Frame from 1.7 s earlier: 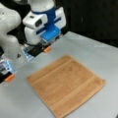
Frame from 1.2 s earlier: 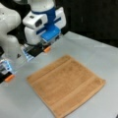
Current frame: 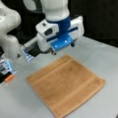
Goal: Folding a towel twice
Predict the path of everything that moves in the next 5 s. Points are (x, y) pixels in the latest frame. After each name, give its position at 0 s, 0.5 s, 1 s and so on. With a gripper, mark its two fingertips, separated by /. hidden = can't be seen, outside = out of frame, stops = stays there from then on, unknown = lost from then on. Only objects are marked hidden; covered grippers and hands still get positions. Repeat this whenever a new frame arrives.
gripper: (56, 54)/(72, 47) (72, 63)/(90, 58) (85, 67)/(103, 65) (89, 69)/(107, 68) (92, 73)/(110, 71) (95, 77)/(112, 76) (96, 78)/(113, 78) (96, 77)/(112, 76) (94, 79)/(110, 79) (93, 82)/(109, 82) (93, 83)/(108, 84)

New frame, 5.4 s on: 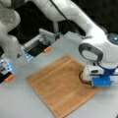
brown towel: (65, 85) (65, 85) (64, 84) (64, 84) (63, 83) (60, 82) (58, 80) (57, 79) (56, 77) (56, 75) (55, 74)
gripper: (93, 83)/(108, 84) (95, 83)/(105, 83) (99, 79)/(100, 79) (99, 74)/(100, 74) (96, 71)/(97, 71) (87, 66)/(88, 66) (78, 57)/(79, 57) (75, 55)/(76, 55) (71, 54)/(72, 54) (65, 50)/(66, 50) (66, 51)/(67, 51)

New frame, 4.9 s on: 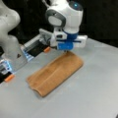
gripper: (66, 51)/(66, 51) (68, 52)/(68, 52) (67, 51)/(68, 51) (64, 51)/(69, 51) (60, 49)/(72, 49) (58, 43)/(71, 41) (62, 44)/(76, 41) (71, 49)/(86, 46) (74, 54)/(87, 52) (76, 58)/(88, 55) (77, 61)/(89, 58)

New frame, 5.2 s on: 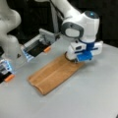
brown towel: (56, 73) (56, 73) (56, 73) (56, 73) (56, 73) (56, 74) (55, 74) (53, 74) (50, 77) (49, 80) (48, 80)
gripper: (77, 62)/(89, 60) (76, 64)/(88, 62) (76, 64)/(88, 62) (76, 64)/(88, 62) (77, 64)/(86, 63) (80, 64)/(82, 64) (79, 59)/(80, 59) (70, 53)/(71, 52) (64, 56)/(65, 56) (57, 62)/(58, 62) (52, 71)/(53, 70)

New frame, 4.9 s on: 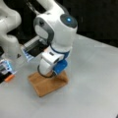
brown towel: (48, 80) (47, 81) (45, 81) (44, 80) stops
gripper: (53, 69)/(54, 69) (46, 79)/(47, 78) (38, 87)/(38, 86) (40, 89)/(40, 88) (41, 89)/(42, 88) (41, 90)/(41, 89) (36, 96)/(43, 89) (29, 100)/(39, 88) (25, 91)/(35, 78) (33, 77)/(44, 65) (47, 62)/(59, 53)

